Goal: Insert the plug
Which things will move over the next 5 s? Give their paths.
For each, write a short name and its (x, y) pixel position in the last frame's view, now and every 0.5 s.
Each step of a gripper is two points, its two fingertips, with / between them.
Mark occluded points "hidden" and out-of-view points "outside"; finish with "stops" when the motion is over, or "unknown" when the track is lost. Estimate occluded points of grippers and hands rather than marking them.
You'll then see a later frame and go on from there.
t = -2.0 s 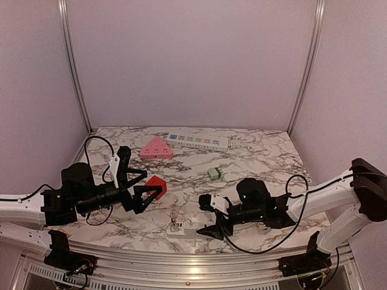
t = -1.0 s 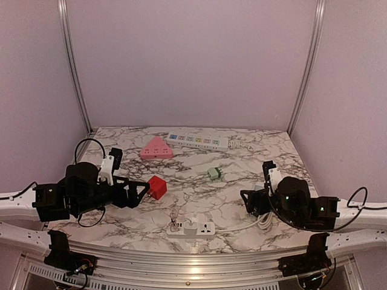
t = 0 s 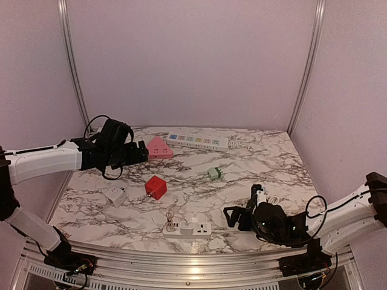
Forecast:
pink triangular power strip: (156, 149) (156, 149) (156, 149) (156, 149) (156, 149) (158, 151) (166, 159) (178, 169) (189, 181) (193, 191) (195, 195)
robot's left gripper: (125, 158)/(147, 152) (135, 141)/(156, 135) (144, 132)/(162, 127) (142, 137)/(160, 134) (144, 141)/(162, 138) (149, 144)/(164, 141) (159, 152)/(173, 149) (171, 161)/(186, 159) (183, 171)/(199, 170) (191, 181)/(207, 181) (190, 184)/(208, 185)
robot's right gripper: (225, 209)/(245, 211) (229, 213)/(247, 210) (241, 193)/(263, 193) (247, 189)/(270, 189) (246, 193)/(269, 193) (248, 196)/(270, 197) (238, 208)/(261, 206) (235, 209)/(258, 207) (239, 209)/(261, 207) (244, 208)/(266, 208) (245, 211)/(268, 210)

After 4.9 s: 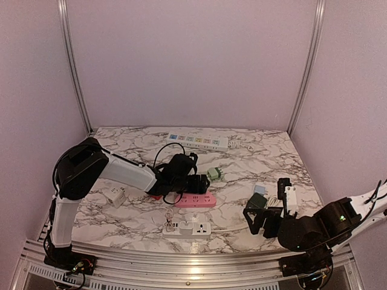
green plug adapter: (215, 173) (215, 173) (215, 173) hidden hidden hidden (215, 173) (215, 173) (215, 173) (221, 173) (229, 169)
robot's left gripper: (191, 183)/(208, 184) (188, 175)/(209, 178) (202, 162)/(224, 170) (234, 172)/(254, 184) (234, 172)/(255, 183) (200, 153)/(220, 157) (201, 162)/(219, 171) (201, 166)/(216, 177) (206, 171)/(214, 178) (212, 175)/(217, 180) (219, 165)/(225, 167)
robot's right gripper: (245, 211)/(267, 210) (247, 212)/(269, 212) (259, 210)/(279, 214) (262, 211)/(281, 217) (262, 213)/(281, 219) (262, 212)/(281, 219) (262, 214)/(281, 220) (261, 213)/(280, 220) (262, 213)/(280, 220) (262, 211)/(281, 218) (260, 208)/(279, 212)

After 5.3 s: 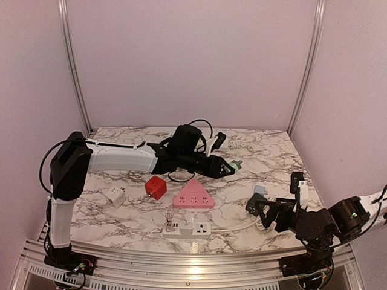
green plug adapter: (233, 167) (238, 172) (241, 173) (242, 173) (242, 182) (241, 189) (241, 191) (241, 192) (242, 197) (234, 209) (226, 214)
robot's left gripper: (226, 170)/(232, 171) (219, 183)/(225, 179) (239, 183)/(239, 179) (242, 188)/(242, 187) (238, 188)/(239, 188) (240, 197)/(241, 200) (239, 198)/(240, 202) (239, 199)/(240, 203) (236, 199)/(237, 210) (219, 188)/(236, 197) (217, 199)/(237, 209)
robot's right gripper: (256, 202)/(276, 201) (249, 202)/(273, 189) (256, 200)/(273, 191) (254, 195)/(268, 187) (246, 185)/(260, 177) (243, 186)/(256, 178) (244, 191)/(253, 183) (245, 194)/(247, 189) (248, 196)/(250, 191) (234, 210)/(241, 204) (219, 218)/(227, 211)

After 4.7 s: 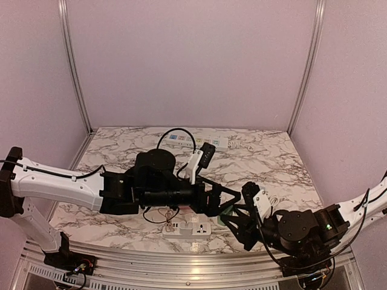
green plug adapter: (226, 215) (226, 214) (226, 214) (226, 214) (226, 216) hidden hidden (223, 222) (222, 213) (216, 210) (215, 211)
robot's left gripper: (221, 188)/(240, 197) (215, 199)/(235, 209) (217, 200)/(234, 209) (220, 206)/(235, 214) (220, 209)/(233, 216) (223, 215)/(231, 219) (224, 218)/(228, 220) (217, 221)/(221, 223) (214, 210)/(217, 211) (208, 208)/(210, 208) (206, 209)/(208, 208)
robot's right gripper: (223, 216)/(230, 209) (222, 216)/(230, 209) (224, 217)/(232, 210) (225, 218)/(234, 211) (225, 220)/(233, 213) (225, 222)/(233, 214) (225, 224)/(232, 216) (225, 221)/(242, 205) (223, 236)/(237, 215) (211, 238)/(228, 216) (219, 233)/(233, 211)

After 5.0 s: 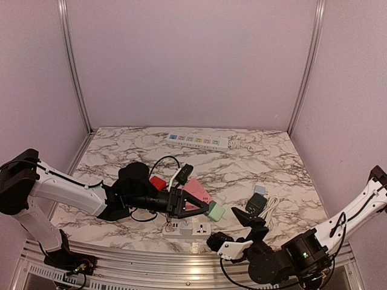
green plug adapter: (215, 211) (216, 214) (218, 215) (219, 215) (217, 214) (225, 202) (228, 190) (225, 180) (224, 169) (216, 181) hidden
robot's left gripper: (206, 209)/(208, 208) (207, 213)/(208, 211) (211, 214)/(212, 211) (214, 215)/(214, 210) (215, 219)/(214, 205) (209, 210)/(209, 196) (180, 180)/(190, 179) (143, 178)/(163, 183) (138, 181)/(161, 191) (147, 181)/(170, 192) (129, 178)/(152, 183)
robot's right gripper: (219, 233)/(233, 211) (222, 230)/(231, 211) (223, 225)/(229, 210) (222, 225)/(225, 215) (220, 220)/(221, 216) (225, 214)/(227, 208) (237, 198)/(241, 191) (229, 185)/(233, 180) (224, 173)/(227, 169) (215, 184)/(217, 180) (211, 180)/(213, 175)

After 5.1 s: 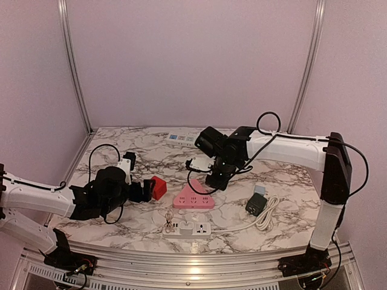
pink triangular power strip: (193, 196) (193, 196) (193, 196) (193, 196) (193, 196) (193, 196) (192, 202) (189, 215) (189, 216) (190, 215) (197, 199)
robot's left gripper: (132, 177)/(154, 181) (134, 179)/(156, 184) (135, 181)/(157, 185) (135, 181)/(157, 185) (136, 182)/(157, 185) stops
robot's right gripper: (213, 186)/(214, 181) (208, 196)/(209, 192) (210, 197)/(210, 192) (210, 199)/(210, 194) (209, 200)/(210, 195) (209, 201)/(210, 196) (207, 212)/(206, 207) (204, 221)/(204, 216) (203, 222)/(202, 218) (203, 221)/(203, 217) (209, 202)/(209, 197)

